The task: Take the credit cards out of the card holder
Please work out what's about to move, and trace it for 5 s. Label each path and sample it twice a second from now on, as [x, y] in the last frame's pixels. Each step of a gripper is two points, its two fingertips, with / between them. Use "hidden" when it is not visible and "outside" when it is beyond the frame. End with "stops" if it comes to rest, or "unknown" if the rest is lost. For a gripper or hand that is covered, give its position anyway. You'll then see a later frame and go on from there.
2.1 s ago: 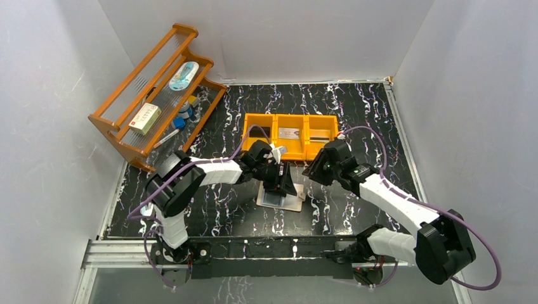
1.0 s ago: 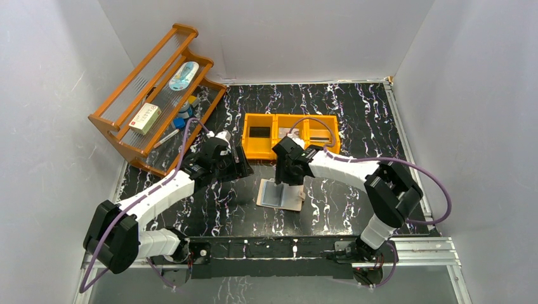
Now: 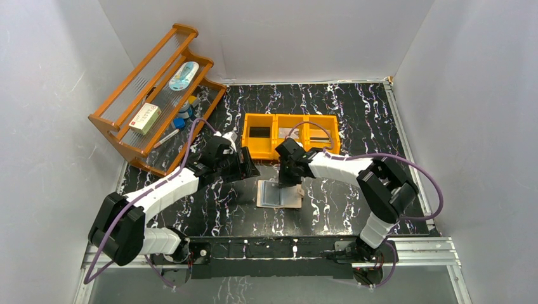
robot's left gripper: [246, 177]/[260, 173] [258, 177]/[270, 174] [270, 190]/[281, 186] [279, 192]/[287, 189] [288, 193]/[295, 190] [277, 185]/[289, 185] [265, 179]/[282, 177] [258, 169]/[273, 165] [278, 186]/[288, 185] [280, 194]/[288, 193] [282, 196]/[289, 195]
robot's right gripper: [281, 185]/[281, 185] [283, 187]/[283, 187] [283, 187]/[283, 187] [283, 186]/[286, 187] [299, 170]/[305, 173] [295, 174]/[300, 176] [290, 185]/[295, 187] [296, 191]/[302, 193] stops

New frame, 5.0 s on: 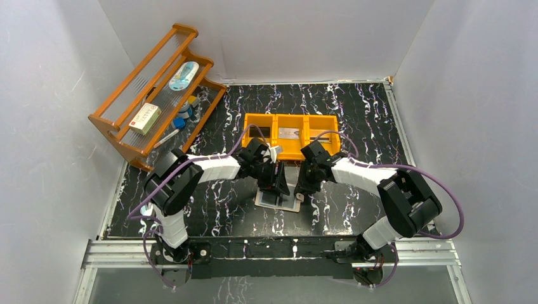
black credit card: [288, 197] [288, 197] [288, 197] [286, 197] [284, 196] [283, 196] [282, 196] [282, 196] [280, 194] stops
robot's left gripper: [282, 195]/[289, 194] [283, 198]/[286, 197] [285, 199]/[285, 199] [283, 197]/[283, 197] [279, 196]/[279, 196] [277, 195]/[277, 195] [278, 194]/[278, 194] [277, 195]/[277, 195] [274, 191]/[274, 191] stops
robot's right gripper: [295, 192]/[299, 193] [294, 192]/[298, 193] [295, 192]/[298, 193] [294, 192]/[296, 193] [293, 191]/[295, 192] [292, 191]/[295, 192] [279, 185]/[282, 186] [285, 190]/[287, 190] [287, 190]/[289, 190] [287, 190]/[289, 190] [280, 188]/[285, 189]

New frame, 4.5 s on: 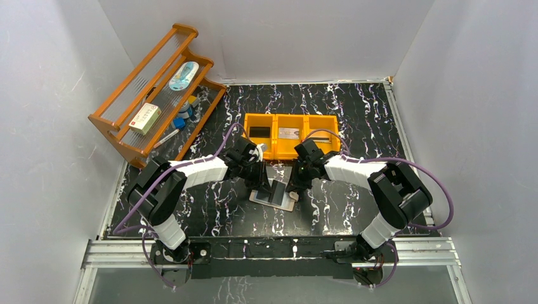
black credit card: [277, 192] [277, 192] [277, 191] [276, 191] [275, 191] [265, 185] [259, 173] [256, 167] [255, 164] [265, 160] [268, 157]
robot's left gripper: [273, 191]/[273, 191] [274, 190]/[274, 190] [274, 190]/[275, 190] [277, 192]/[280, 191] [275, 191]/[275, 191] [267, 182]/[267, 182] [259, 171]/[259, 171] [256, 172]/[256, 172] [257, 165]/[257, 165] [264, 161]/[264, 161] [266, 160]/[266, 160]
robot's right gripper: [287, 190]/[289, 190] [280, 188]/[285, 189] [280, 190]/[285, 192] [281, 191]/[285, 192] [282, 191]/[286, 192] [284, 188]/[288, 190] [269, 181]/[273, 182] [273, 184]/[278, 185] [283, 158]/[295, 163] [271, 153]/[275, 155] [270, 156]/[270, 157]

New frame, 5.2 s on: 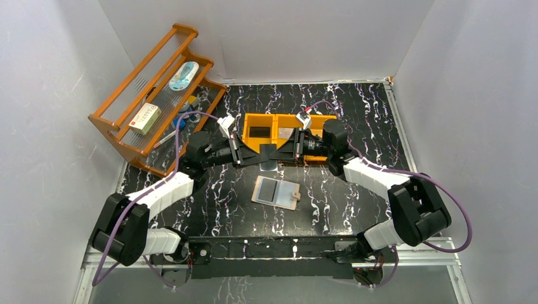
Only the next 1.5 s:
black credit card: [268, 157] [270, 159] [261, 136] hidden
robot's left gripper: [266, 160]/[266, 160] [253, 160]/[262, 157] [212, 158]/[232, 150] [198, 164]/[220, 155]
robot's right gripper: [270, 156]/[270, 157] [272, 157]/[272, 157] [262, 134]/[262, 134] [262, 132]/[262, 131]

